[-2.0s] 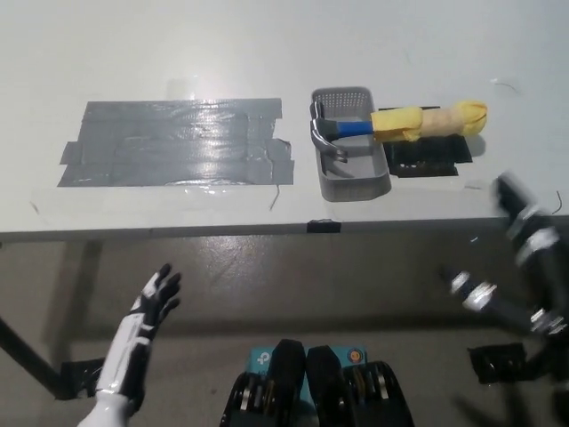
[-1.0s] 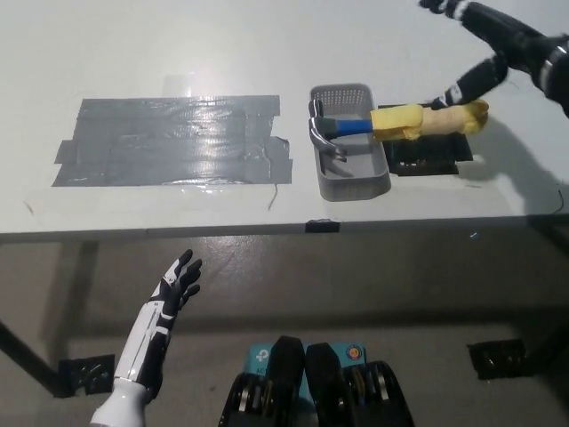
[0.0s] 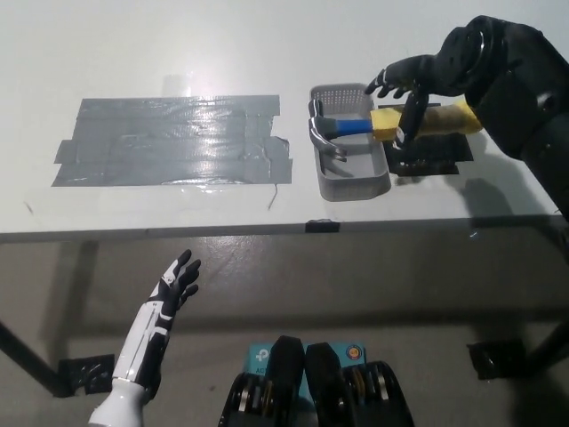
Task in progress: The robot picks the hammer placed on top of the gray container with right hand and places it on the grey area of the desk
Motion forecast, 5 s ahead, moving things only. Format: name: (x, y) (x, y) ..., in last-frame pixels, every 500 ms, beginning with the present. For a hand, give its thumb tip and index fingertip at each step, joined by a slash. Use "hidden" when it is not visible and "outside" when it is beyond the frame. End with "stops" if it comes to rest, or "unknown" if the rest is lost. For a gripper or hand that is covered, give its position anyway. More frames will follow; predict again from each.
hammer with yellow padded handle: (398, 125) (398, 125) (398, 125) (398, 125) (398, 125) (397, 125) (395, 124) (395, 123) (397, 72) (376, 24) (280, 37)
left robot hand: (174, 279)/(189, 251) (174, 279)/(189, 251) (174, 279)/(189, 251) (173, 279)/(188, 251) (176, 279)/(191, 251) (175, 276)/(191, 247) (175, 277)/(191, 249) (175, 276)/(191, 248) (176, 271)/(192, 243) (178, 270)/(194, 241) (182, 269)/(199, 240)
right robot hand: (397, 147)/(365, 93) (405, 141)/(375, 87) (413, 136)/(382, 81) (421, 146)/(391, 93) (413, 158)/(386, 101) (413, 167)/(389, 109) (404, 162)/(397, 110) (399, 156)/(398, 107) (397, 103)/(401, 52) (377, 56)/(386, 7) (288, 74)/(285, 16)

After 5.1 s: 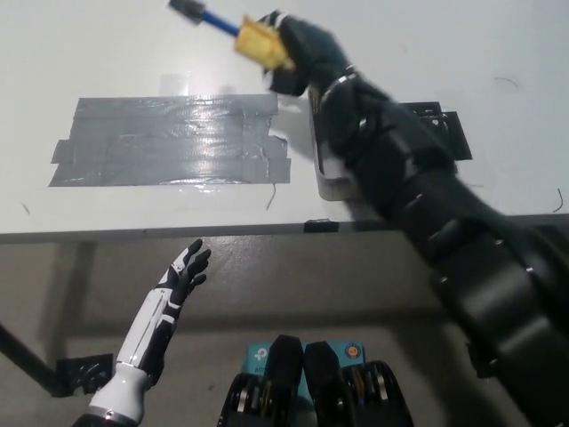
hammer with yellow padded handle: (258, 43) (216, 81) (203, 115) (226, 144) (238, 155) (249, 160) stops
left robot hand: (183, 269)/(200, 240) (189, 265)/(207, 237) (196, 261)/(213, 232) (200, 256)/(219, 228) (205, 251)/(225, 223) (208, 247)/(228, 219) (210, 248)/(230, 219) (207, 241)/(227, 212) (204, 234)/(223, 205) (193, 247)/(212, 219) (179, 273)/(195, 244)
right robot hand: (268, 81)/(260, 20) (229, 115)/(220, 60) (216, 147)/(208, 92) (236, 174)/(221, 116) (245, 182)/(230, 125) (241, 160)/(225, 86) outside outside (387, 128)/(438, 37) (406, 263)/(448, 140) (389, 317)/(436, 225)

